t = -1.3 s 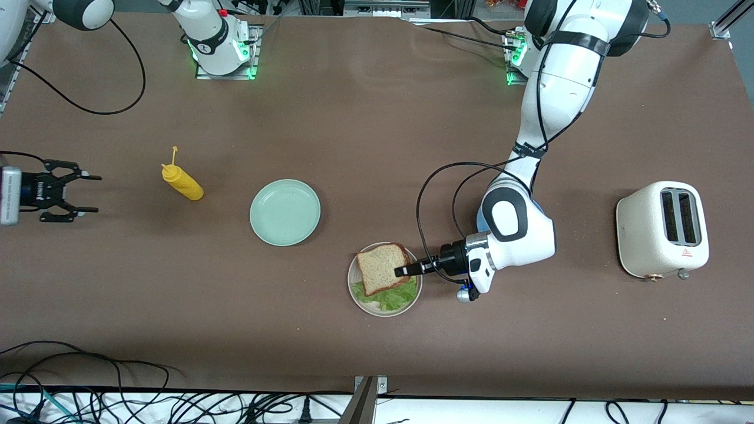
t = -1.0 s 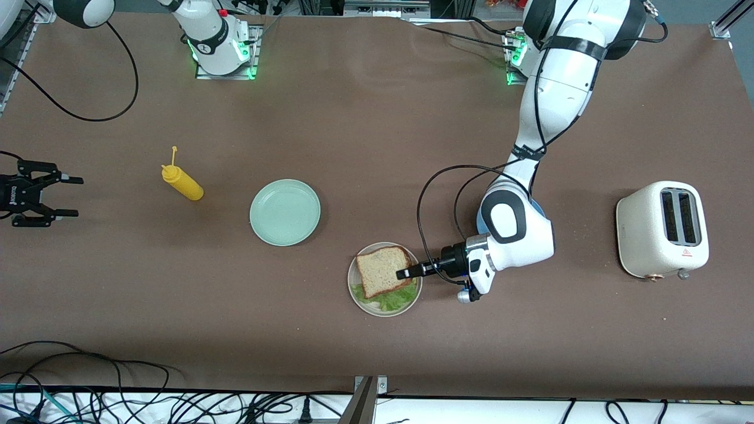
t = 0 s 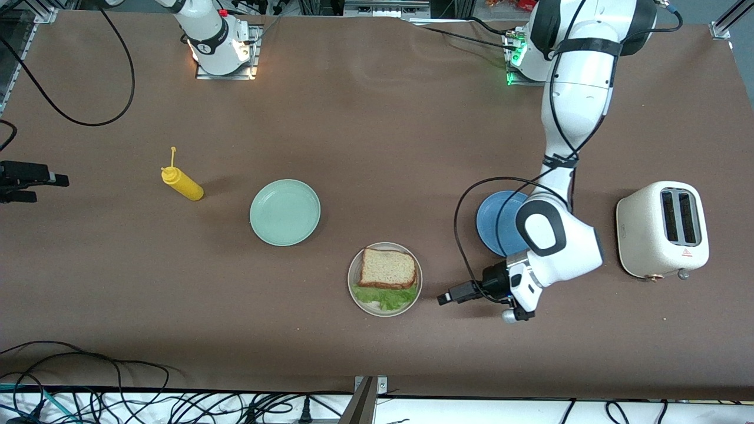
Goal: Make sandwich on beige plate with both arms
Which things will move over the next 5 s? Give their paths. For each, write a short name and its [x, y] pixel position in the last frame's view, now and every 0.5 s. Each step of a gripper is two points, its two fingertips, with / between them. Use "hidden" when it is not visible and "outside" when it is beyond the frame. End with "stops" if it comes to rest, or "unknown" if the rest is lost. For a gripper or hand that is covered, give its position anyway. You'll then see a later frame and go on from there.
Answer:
robot's left gripper: [437, 300]/[453, 299] [496, 300]/[519, 299] [555, 279]/[588, 281] [600, 246]/[639, 248] [612, 225]/[654, 221] [606, 203]/[650, 202] [612, 168]/[655, 170] [611, 158]/[654, 161] [616, 159]/[659, 161] [622, 161]/[667, 164] [618, 169]/[663, 172]
robot's right gripper: [40, 197]/[68, 182] [19, 167]/[66, 166] [36, 158]/[80, 163] [72, 159]/[113, 163] [76, 160]/[116, 164] [75, 160]/[117, 164] [79, 158]/[121, 166] stops

